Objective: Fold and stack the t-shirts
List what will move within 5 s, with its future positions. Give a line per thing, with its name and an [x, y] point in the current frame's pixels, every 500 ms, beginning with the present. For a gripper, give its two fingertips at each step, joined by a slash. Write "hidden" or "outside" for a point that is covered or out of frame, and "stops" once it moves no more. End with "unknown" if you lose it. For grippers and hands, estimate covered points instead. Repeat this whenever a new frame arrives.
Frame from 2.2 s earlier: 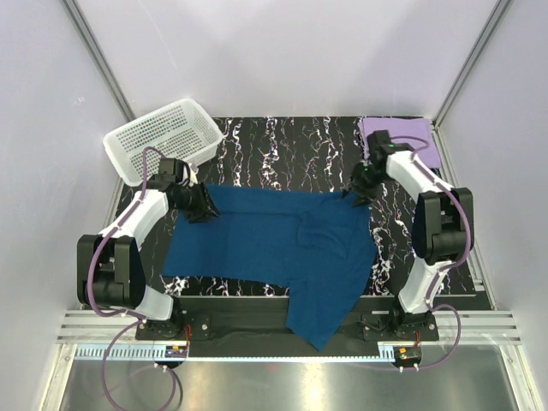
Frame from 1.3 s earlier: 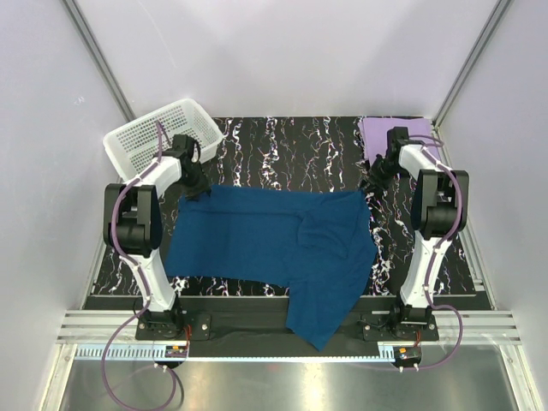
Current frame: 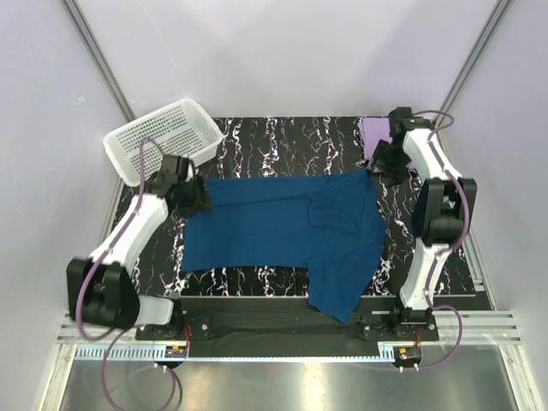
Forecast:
dark blue t-shirt: [295, 230] [294, 231] [293, 232] [291, 231] [290, 231] [282, 223] [279, 220] [279, 220] [280, 221] [284, 224] [285, 225]
robot's left gripper: [196, 215]/[212, 209] [181, 266]/[196, 255] [184, 278]/[191, 271] [182, 263]/[182, 263] [182, 254]/[182, 254] [191, 252]/[191, 252] [193, 249]/[193, 249] [193, 249]/[193, 249] [193, 249]/[193, 249] [186, 253]/[186, 253] [179, 256]/[179, 256]
robot's right gripper: [368, 178]/[385, 186] [326, 257]/[342, 257] [335, 271]/[350, 272] [335, 299]/[350, 299] [326, 291]/[331, 291] [299, 243]/[312, 242] [312, 278]/[316, 278] [295, 285]/[309, 282] [316, 287]/[316, 286] [339, 296]/[340, 296] [350, 306]/[351, 306]

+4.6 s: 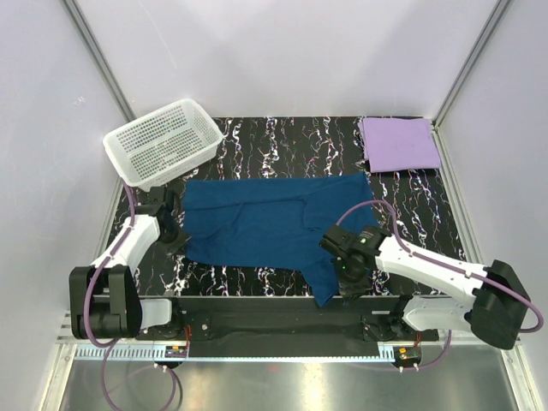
dark blue t-shirt: [285, 225] [284, 226] [279, 225] [281, 217] [282, 211] [282, 211] [282, 210] [281, 205] [281, 205] [280, 208] [279, 213]
robot's left gripper: [184, 253]/[184, 253] [179, 257]/[179, 257] [180, 269]/[180, 269] [180, 236]/[180, 236] [183, 215]/[183, 215] [184, 213]/[185, 213] [177, 209]/[189, 203] [179, 219]/[195, 210] [191, 230]/[203, 224] [191, 237]/[200, 231] [182, 246]/[194, 239]
robot's right gripper: [345, 303]/[346, 303] [349, 299]/[350, 299] [353, 273]/[354, 273] [351, 228]/[352, 228] [354, 202]/[354, 202] [352, 201]/[352, 201] [351, 194]/[352, 194] [339, 176]/[352, 180] [356, 203]/[368, 206] [363, 225]/[368, 228] [368, 221]/[375, 225]

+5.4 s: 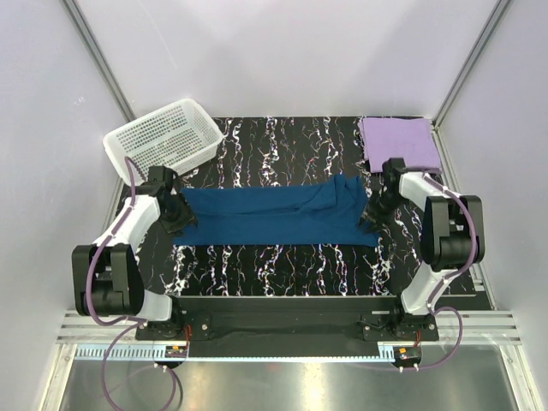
dark blue t-shirt: [278, 214] [278, 216] [278, 216] [278, 216] [278, 216] [278, 216] [277, 212] [268, 195] [268, 191] [268, 190] [279, 207]
robot's left gripper: [184, 235]/[196, 228] [184, 228]/[196, 222] [186, 228]/[198, 222] [187, 231]/[199, 224] [211, 206]/[234, 207] [212, 208]/[236, 214] [198, 210]/[225, 212] [191, 217]/[220, 218] [218, 200]/[243, 209] [212, 206]/[237, 213] [228, 236]/[254, 239]
robot's right gripper: [357, 227]/[364, 232] [346, 197]/[359, 205] [324, 195]/[337, 204] [325, 201]/[337, 209] [323, 195]/[345, 211] [318, 192]/[337, 210] [307, 186]/[329, 198] [294, 153]/[318, 156] [317, 161]/[347, 166] [333, 211]/[364, 216] [333, 206]/[363, 212]

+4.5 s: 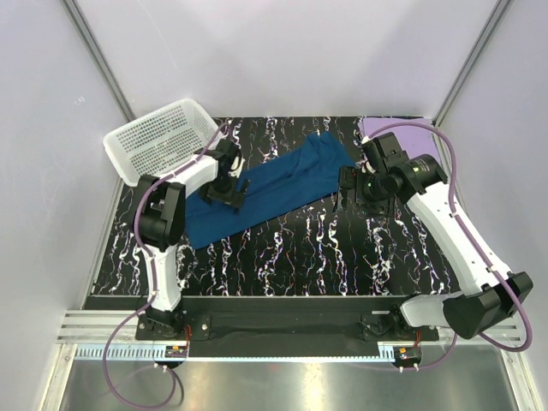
dark blue t-shirt: [268, 190] [279, 207] [285, 217] [285, 218] [284, 213] [282, 206] stops
robot's left gripper: [212, 206]/[237, 213] [228, 236]/[254, 239] [262, 237]/[288, 229] [223, 212]/[249, 203] [210, 224]/[237, 217] [216, 235]/[241, 230] [209, 250]/[230, 242] [208, 262]/[228, 253] [208, 264]/[225, 255] [209, 264]/[222, 257] [219, 267]/[221, 266]
robot's right gripper: [333, 211]/[364, 216] [333, 206]/[363, 212] [317, 153]/[343, 161] [300, 167]/[322, 170] [287, 158]/[308, 160] [283, 151]/[307, 155] [286, 227]/[306, 231] [273, 286]/[290, 292] [267, 284]/[281, 291] [263, 285]/[273, 291] [279, 289]/[279, 289]

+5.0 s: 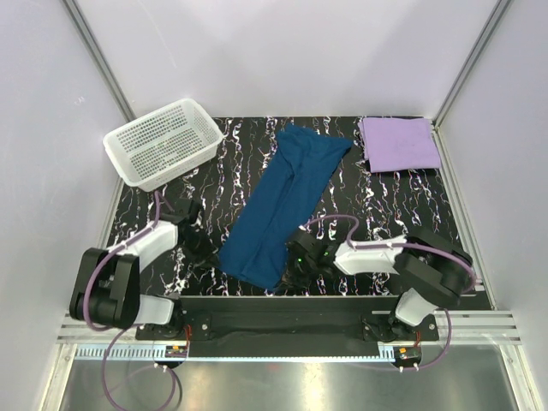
dark blue t-shirt: [284, 204] [290, 212] [295, 219] [297, 223] [297, 223] [297, 220] [295, 213] [294, 206] stops
robot's left gripper: [220, 267]/[221, 266] [245, 289]/[247, 288] [232, 295]/[250, 286] [248, 228]/[268, 224] [222, 235]/[243, 231] [216, 240]/[236, 235] [224, 242]/[244, 235] [242, 268]/[262, 260] [246, 286]/[263, 274] [262, 288]/[277, 277] [263, 288]/[275, 278]
robot's right gripper: [279, 289]/[279, 289] [320, 306]/[320, 306] [311, 292]/[332, 295] [309, 196]/[337, 203] [298, 166]/[314, 168] [290, 166]/[308, 166] [281, 148]/[301, 151] [308, 175]/[335, 179] [329, 258]/[345, 263] [330, 271]/[346, 282] [327, 271]/[342, 281]

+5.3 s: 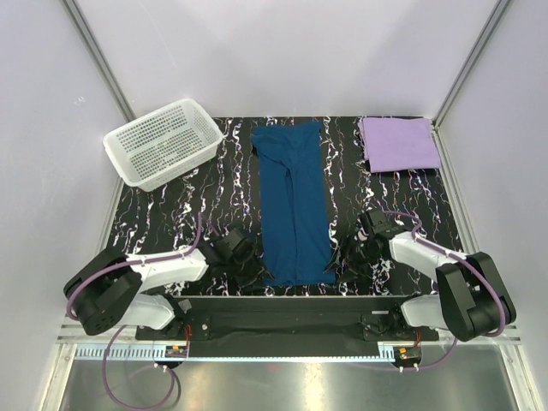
dark blue t-shirt: [294, 203] [293, 205] [292, 206] [289, 192] [289, 183] [289, 181] [289, 181] [289, 181] [289, 186] [291, 210] [287, 220]
robot's left gripper: [265, 286]/[274, 280] [269, 283]/[269, 283] [258, 291]/[258, 291] [253, 220]/[253, 220] [252, 193]/[253, 193] [259, 193]/[260, 193] [243, 176]/[259, 172] [265, 209]/[271, 207] [260, 226]/[267, 224] [254, 266]/[264, 264] [257, 230]/[264, 228]
robot's right gripper: [325, 271]/[338, 281] [331, 280]/[332, 280] [333, 281]/[333, 281] [320, 219]/[320, 219] [315, 190]/[315, 190] [319, 189]/[319, 189] [315, 167]/[327, 174] [308, 207]/[310, 209] [312, 230]/[314, 231] [319, 255]/[323, 257] [309, 228]/[310, 229]

